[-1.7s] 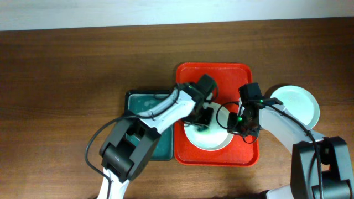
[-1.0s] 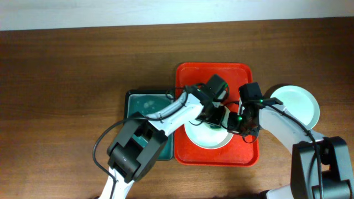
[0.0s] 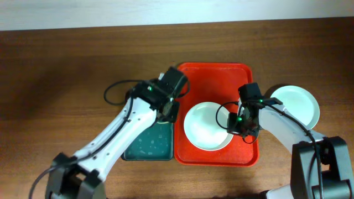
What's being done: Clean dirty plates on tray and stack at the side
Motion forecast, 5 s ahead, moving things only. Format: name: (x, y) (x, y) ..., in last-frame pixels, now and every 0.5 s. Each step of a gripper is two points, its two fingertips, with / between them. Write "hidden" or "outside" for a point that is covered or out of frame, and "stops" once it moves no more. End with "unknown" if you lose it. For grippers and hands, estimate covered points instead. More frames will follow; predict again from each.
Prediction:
white plate: (209, 126) (208, 129) (183, 116) (154, 108) (147, 107) (149, 104) (151, 103) (151, 103) (190, 105) (239, 107) (287, 109)
green sponge: (163, 119) (156, 126) (154, 128) (154, 128) hidden hidden hidden hidden hidden hidden (154, 128)
robot's left gripper: (163, 112)/(163, 112) (143, 126)/(162, 127) (102, 110)/(133, 105) stops
robot's right gripper: (232, 131)/(232, 131) (232, 132)/(232, 132) (218, 109)/(218, 109) (175, 103)/(176, 102) (173, 101)/(173, 101) (175, 100)/(175, 100) (175, 100)/(175, 100) (175, 100)/(175, 100) (175, 105)/(176, 105) (297, 102)/(297, 102) (316, 123)/(316, 124)

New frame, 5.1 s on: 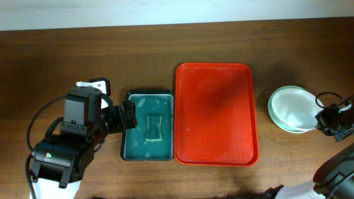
robot's left gripper: (102, 111)/(133, 106) (102, 111)/(133, 106) (102, 111)/(133, 106) (102, 111)/(133, 106) (102, 111)/(133, 106) (102, 111)/(133, 106) (102, 111)/(133, 106) (97, 94)/(129, 93) (84, 122)/(115, 120) (91, 128)/(119, 124) (91, 128)/(119, 124)
robot's right gripper: (317, 127)/(317, 127) (280, 88)/(295, 96) (235, 136)/(260, 122) (240, 127)/(269, 116) (234, 129)/(262, 118) (232, 127)/(258, 117) stops

